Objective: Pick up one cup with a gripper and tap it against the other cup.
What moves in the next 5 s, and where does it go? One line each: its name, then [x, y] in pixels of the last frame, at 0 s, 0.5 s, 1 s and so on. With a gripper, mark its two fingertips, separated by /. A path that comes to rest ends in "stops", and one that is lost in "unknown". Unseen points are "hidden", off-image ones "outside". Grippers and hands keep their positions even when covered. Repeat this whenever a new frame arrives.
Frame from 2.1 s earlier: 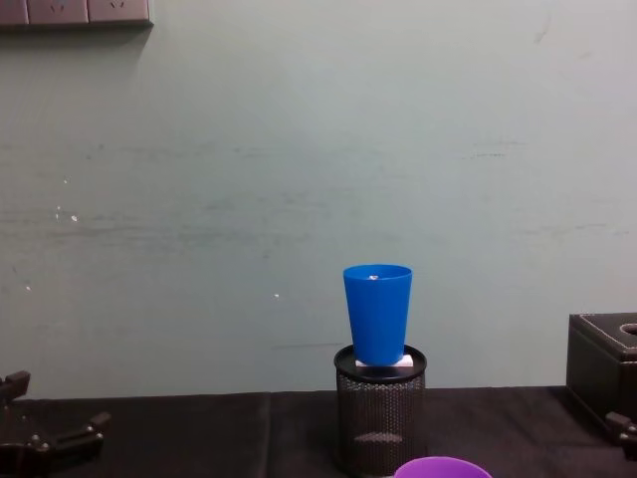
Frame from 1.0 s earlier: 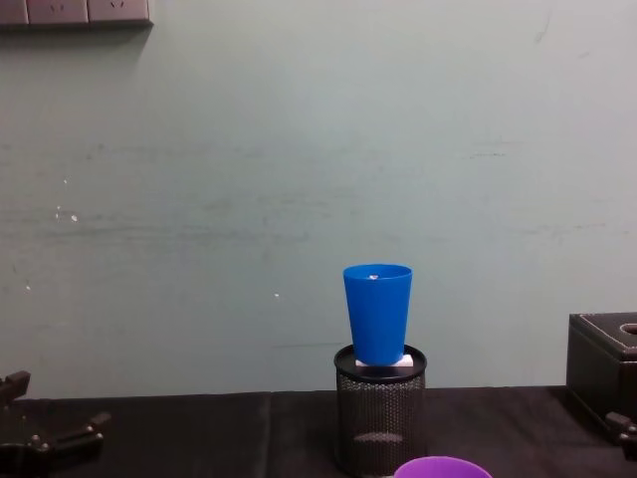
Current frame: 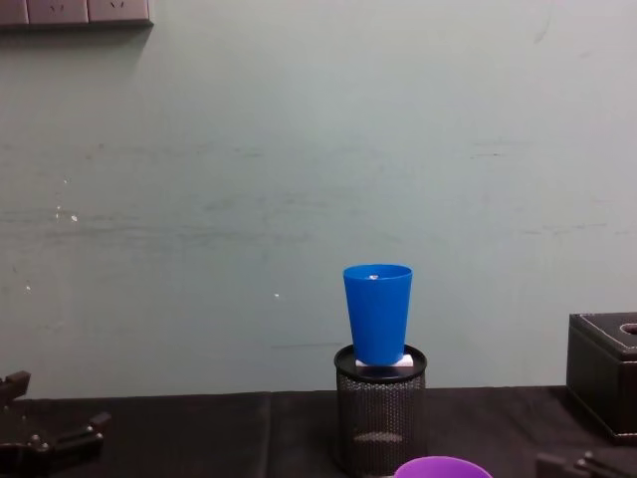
purple plastic cup: [443, 470] [441, 470] [439, 470] [438, 470] [435, 469] [433, 470] [435, 459] [430, 392] [423, 332] [422, 334] [422, 344]
robot's right gripper: outside/[540, 466] outside outside/[460, 473] outside/[431, 471] outside/[425, 470] outside/[419, 476] outside/[421, 464] [385, 387]/[418, 355] [373, 283]/[409, 266] [372, 308]/[408, 292] [371, 309]/[407, 292]

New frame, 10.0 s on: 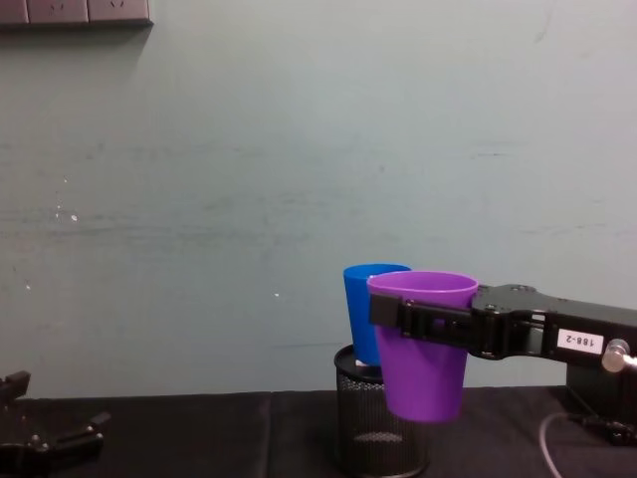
robot's right gripper: [371, 308]/[407, 292] [371, 308]/[407, 292] [371, 309]/[407, 292] [371, 308]/[407, 292] [371, 308]/[407, 292] [371, 308]/[407, 292] [371, 308]/[407, 292] [371, 308]/[407, 292] [371, 308]/[407, 292] [371, 308]/[407, 292] [369, 329]/[404, 311]

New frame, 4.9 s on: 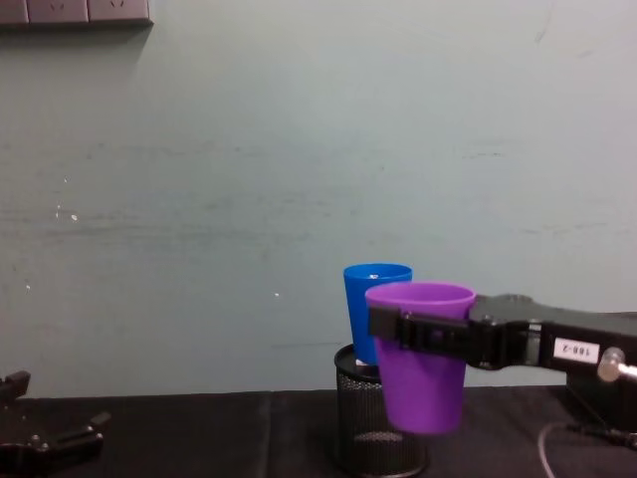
purple plastic cup: [421, 355] [407, 346] [392, 338] [392, 328] [396, 318] [398, 308] [399, 303] stops
robot's right gripper: [370, 317]/[406, 299] [360, 334]/[395, 318] [347, 315]/[381, 298] [351, 299]/[385, 286] [356, 290]/[391, 279] [359, 279]/[395, 270] [359, 274]/[396, 265] stops

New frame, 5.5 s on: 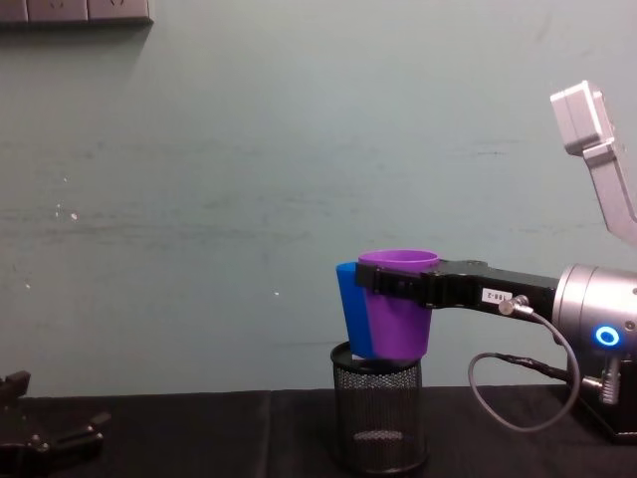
purple plastic cup: [398, 303] [398, 303] [398, 303] [398, 303] [398, 303] [397, 303] [393, 305] [398, 332] [424, 394] [451, 446] [455, 464]
robot's right gripper: [358, 274]/[395, 265] [358, 274]/[395, 265] [359, 274]/[395, 265] [359, 274]/[395, 265] [359, 274]/[395, 265] [359, 274]/[395, 265] [351, 272]/[387, 262] [346, 291]/[382, 275] [372, 371]/[411, 341] [392, 475]/[433, 433] outside/[444, 462]

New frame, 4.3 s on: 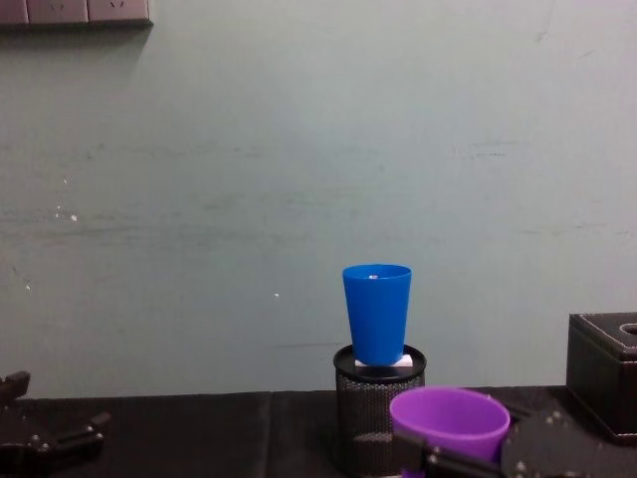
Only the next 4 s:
purple plastic cup: [449, 438] [454, 459] [455, 468] stops
robot's right gripper: [394, 440]/[434, 403] outside/[441, 459] outside/[443, 468] outside/[451, 460] [393, 464]/[453, 412] [467, 376]/[532, 338] [562, 395]/outside [573, 423]/outside [573, 419]/outside

